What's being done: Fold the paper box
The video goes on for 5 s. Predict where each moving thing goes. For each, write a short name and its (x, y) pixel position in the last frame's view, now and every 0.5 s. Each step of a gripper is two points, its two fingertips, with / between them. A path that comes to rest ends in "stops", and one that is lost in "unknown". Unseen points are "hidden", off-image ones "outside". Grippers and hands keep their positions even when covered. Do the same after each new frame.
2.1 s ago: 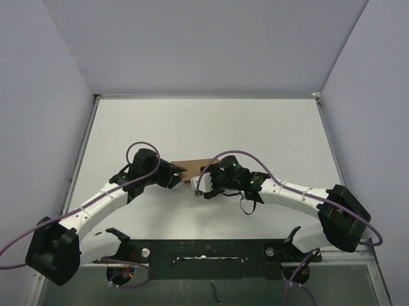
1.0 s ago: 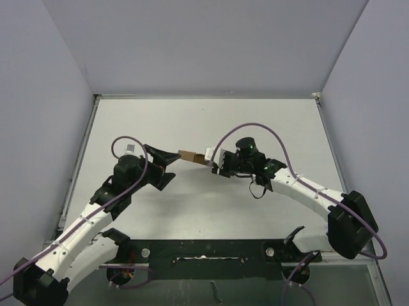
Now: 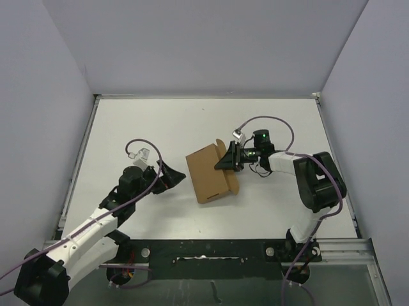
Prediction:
brown cardboard box: (212, 173) (205, 184) (205, 183) (205, 183) (200, 185) stops
robot's left gripper: (171, 181)/(185, 175) (169, 187)/(184, 178) (166, 183)/(182, 176) (174, 185)/(190, 179) (174, 184)/(189, 181) (169, 177)/(186, 175) (168, 190)/(183, 186) (171, 188)/(185, 183) (172, 191)/(186, 185) stops
robot's right gripper: (215, 168)/(217, 170) (204, 178)/(214, 182) (226, 167)/(230, 165) (223, 181)/(224, 181) (215, 187)/(215, 187) (224, 191)/(224, 178) (223, 198)/(220, 186) (211, 187)/(216, 183) (210, 186)/(214, 185) (213, 184)/(215, 184) (215, 183)/(216, 183)

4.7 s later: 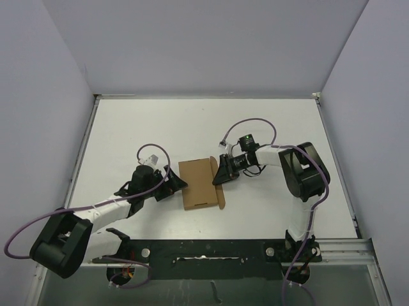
robot's left gripper: (173, 191)/(186, 184) (176, 191)/(189, 183) (178, 190)/(190, 183) (180, 189)/(191, 184) (180, 190)/(190, 185) (180, 190)/(191, 186) (180, 190)/(192, 186) (177, 191)/(190, 184) (182, 190)/(193, 181) (188, 189)/(194, 182) (190, 184)/(193, 181)

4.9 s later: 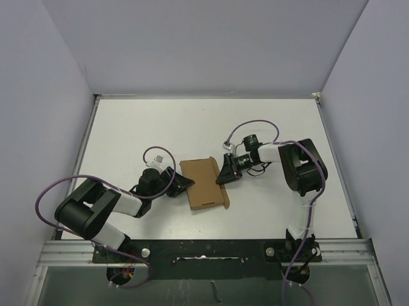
brown cardboard box: (204, 184) (197, 178) (189, 169) (189, 168) (190, 168) (190, 167) (190, 168) (190, 167) (190, 167) (191, 166) (192, 170)
robot's left gripper: (190, 185)/(193, 182) (183, 178)/(185, 175) (173, 167)/(174, 163) (175, 166)/(175, 163) (176, 167)/(176, 163) (176, 166)/(176, 163) (176, 167)/(177, 164) (176, 166)/(177, 163) (176, 167)/(177, 164) (178, 166)/(181, 163) (178, 170)/(182, 168)
robot's right gripper: (216, 183)/(218, 183) (219, 171)/(221, 170) (226, 188)/(224, 168) (218, 198)/(213, 180) (211, 198)/(208, 186) (210, 193)/(210, 190) (210, 193)/(210, 192) (210, 191)/(210, 190) (210, 191)/(210, 190) (210, 192)/(210, 191) (209, 196)/(208, 195)

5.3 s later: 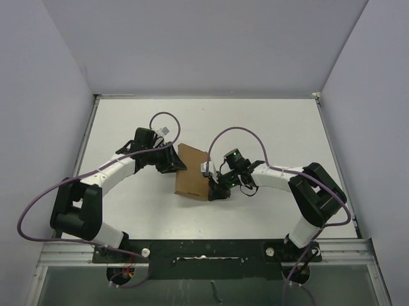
brown cardboard box: (193, 172) (191, 177) (191, 182) (191, 188) (190, 191) stops
robot's left gripper: (181, 170)/(185, 169) (180, 172)/(184, 172) (182, 173)/(186, 175) (185, 177)/(188, 179) (184, 179)/(187, 182) (183, 179)/(186, 182) (183, 179)/(185, 181) (182, 179)/(185, 181) stops
robot's right gripper: (209, 198)/(209, 197) (212, 193)/(212, 189) (225, 171)/(227, 166) (224, 177)/(227, 175) (223, 178)/(225, 177) (221, 183)/(223, 182) (219, 185)/(221, 184) stops

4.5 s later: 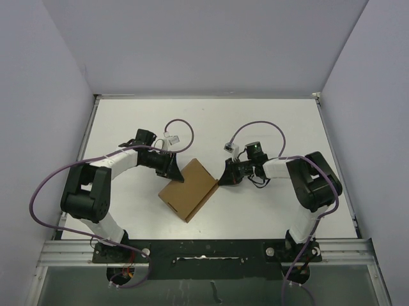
robot's right gripper: (218, 183)/(219, 183) (218, 183)/(218, 182) (218, 183)/(218, 182) (218, 183)/(219, 183) (219, 180)/(220, 179) (219, 180)/(220, 178) (219, 179)/(221, 177) (217, 176)/(218, 174) stops

